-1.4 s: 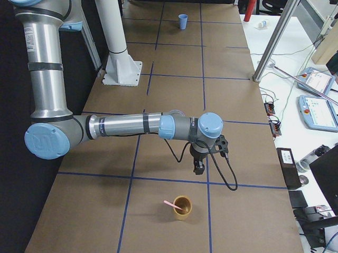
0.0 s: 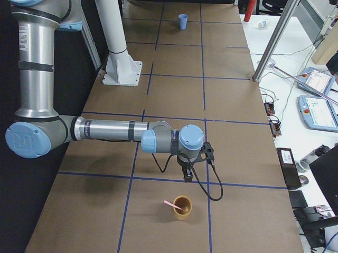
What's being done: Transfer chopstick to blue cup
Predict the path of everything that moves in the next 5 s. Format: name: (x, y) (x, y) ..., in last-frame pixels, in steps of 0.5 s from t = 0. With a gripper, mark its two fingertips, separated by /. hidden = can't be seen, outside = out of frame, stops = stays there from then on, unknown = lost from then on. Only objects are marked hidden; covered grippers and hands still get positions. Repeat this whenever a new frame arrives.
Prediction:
blue cup: (183, 22) (183, 22) (183, 22) (183, 22) (186, 24) (190, 27) (183, 54) (182, 61) (181, 65) (181, 69) (181, 70)
robot's left gripper: outside outside/(180, 3) (182, 7)/(181, 11) (181, 14)/(180, 18) (182, 18)/(182, 19) (188, 24)/(188, 24) (181, 52)/(182, 52) (180, 62)/(180, 62) (180, 67)/(180, 67) (179, 67)/(180, 67) (179, 64)/(180, 67)

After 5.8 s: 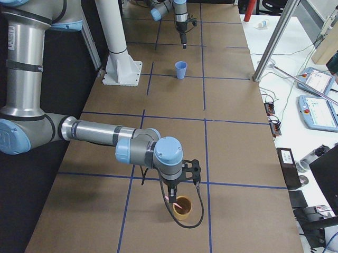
pink chopstick: (176, 204) (176, 204) (175, 204) (175, 204) (176, 202) (178, 201) (179, 198) (179, 185) (179, 171) hidden hidden
robot's right gripper: (173, 178)/(173, 198) (163, 189)/(161, 211) (168, 193)/(163, 213) (167, 196)/(164, 210) (167, 195)/(164, 207) (167, 200)/(166, 202) (169, 192)/(169, 194) (163, 185)/(163, 187) (162, 172)/(162, 174) (170, 137)/(169, 139) (182, 96)/(181, 98)

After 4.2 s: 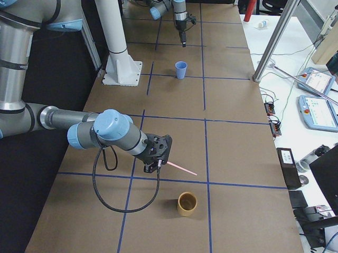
pink chopstick: (178, 167) hidden hidden hidden hidden hidden hidden hidden hidden (181, 68) (181, 68)
robot's left gripper: (181, 42)/(184, 46) (181, 42)/(184, 46) (181, 42)/(184, 46) (182, 42)/(184, 46) (181, 42)/(184, 46) (181, 42)/(184, 46) (181, 42)/(184, 47) (182, 42)/(184, 47) (181, 39)/(183, 44) (182, 26)/(181, 32) (185, 12)/(183, 18)
robot's right gripper: (164, 162)/(163, 164) (175, 122)/(174, 124) (184, 84)/(183, 86) (180, 56)/(179, 57) (176, 50)/(175, 51) (178, 49)/(177, 50) (178, 51)/(177, 52) (181, 50)/(177, 55) (188, 56)/(179, 66) (193, 89)/(185, 102) (192, 129)/(190, 145)

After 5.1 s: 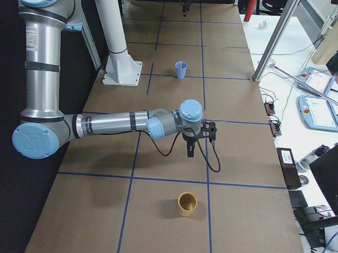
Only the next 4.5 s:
robot's left gripper: (186, 8)/(183, 14) outside/(186, 0) outside outside stops
robot's right gripper: (191, 139)/(191, 156) (185, 161)/(188, 180) (182, 164)/(186, 184) (182, 164)/(186, 183) (182, 164)/(185, 183) (179, 166)/(182, 185) (181, 167)/(184, 186) (186, 160)/(187, 179) (186, 158)/(185, 176) (187, 156)/(186, 175)

